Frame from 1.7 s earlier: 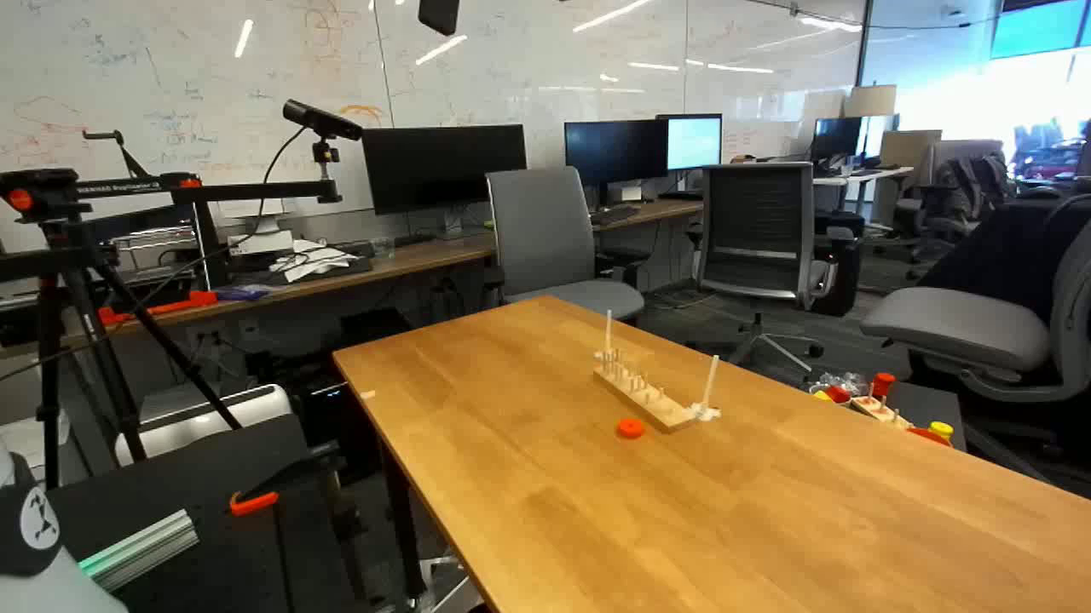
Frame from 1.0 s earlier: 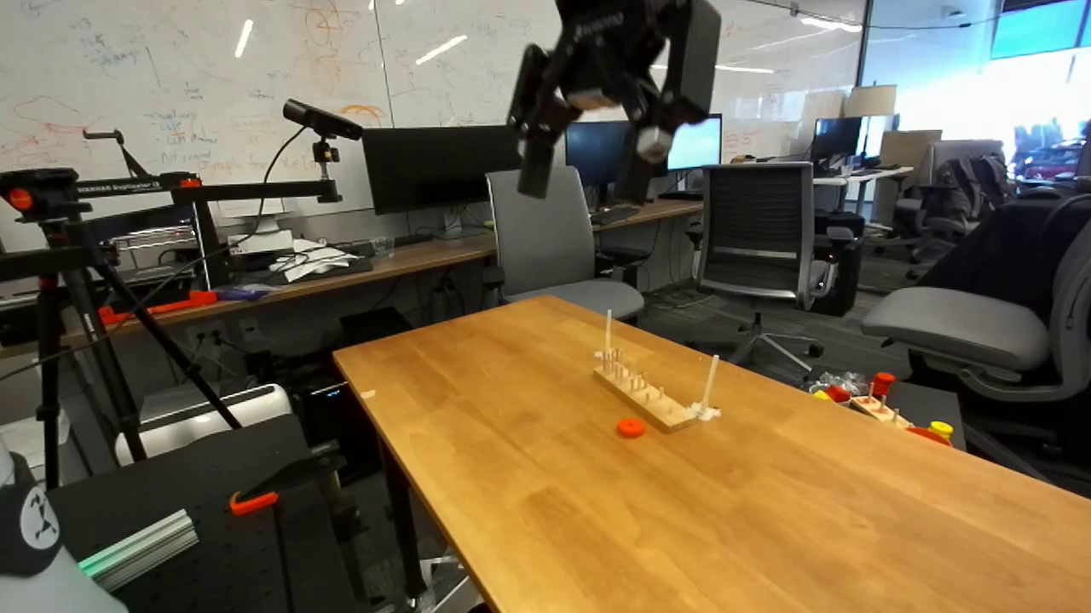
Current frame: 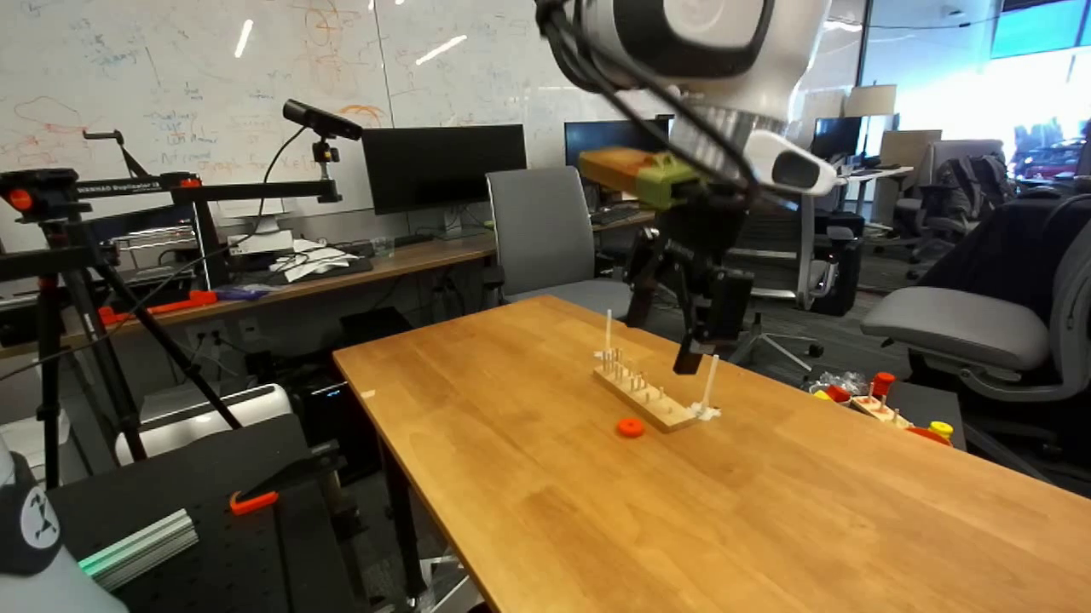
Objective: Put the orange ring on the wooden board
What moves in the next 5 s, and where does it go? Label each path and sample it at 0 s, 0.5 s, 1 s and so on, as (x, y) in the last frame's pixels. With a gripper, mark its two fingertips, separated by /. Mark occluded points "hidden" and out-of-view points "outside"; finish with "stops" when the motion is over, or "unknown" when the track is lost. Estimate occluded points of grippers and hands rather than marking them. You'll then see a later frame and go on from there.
orange ring: (631, 427) (631, 427) (631, 427) (631, 427) (631, 427) (631, 427) (631, 427) (635, 431) (649, 427) (652, 401) (643, 376)
gripper: (684, 375)/(636, 333) (644, 437)/(618, 393) (669, 431)/(635, 395) (664, 418)/(627, 390) (658, 444)/(623, 413) (657, 445)/(623, 415) (652, 437)/(620, 408) (649, 439)/(636, 423) (665, 447)/(655, 430) (668, 411)/(658, 395) (656, 379)/(646, 365)

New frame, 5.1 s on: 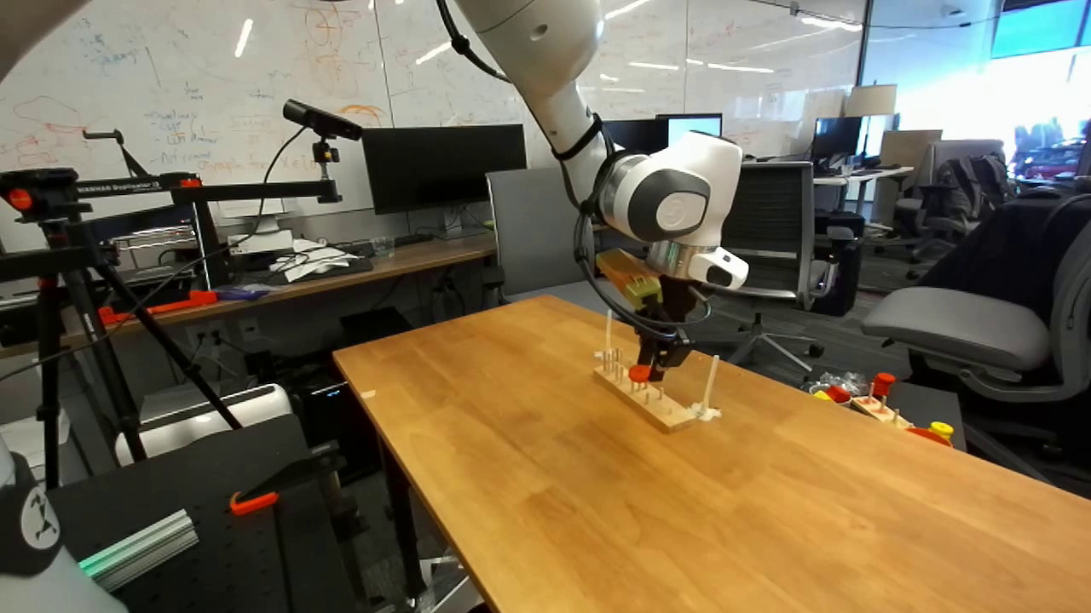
gripper: (655, 381)/(644, 367) (654, 391)/(643, 378) (655, 396)/(645, 382) (663, 394)/(652, 381) (663, 398)/(651, 384) (659, 406)/(648, 393) (661, 404)/(650, 390) (664, 400)/(652, 386) (659, 395)/(648, 382) (659, 387)/(648, 374) (656, 385)/(645, 372)

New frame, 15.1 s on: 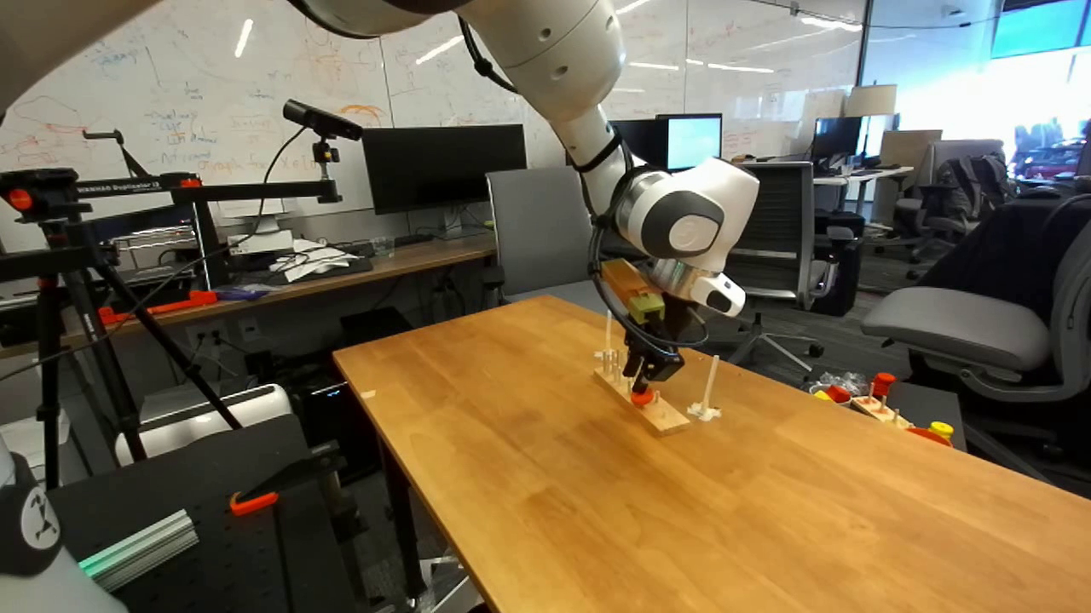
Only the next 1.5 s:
gripper: (638, 392)/(628, 378) (639, 399)/(630, 384) (643, 372)/(633, 359) (646, 309)/(633, 300)

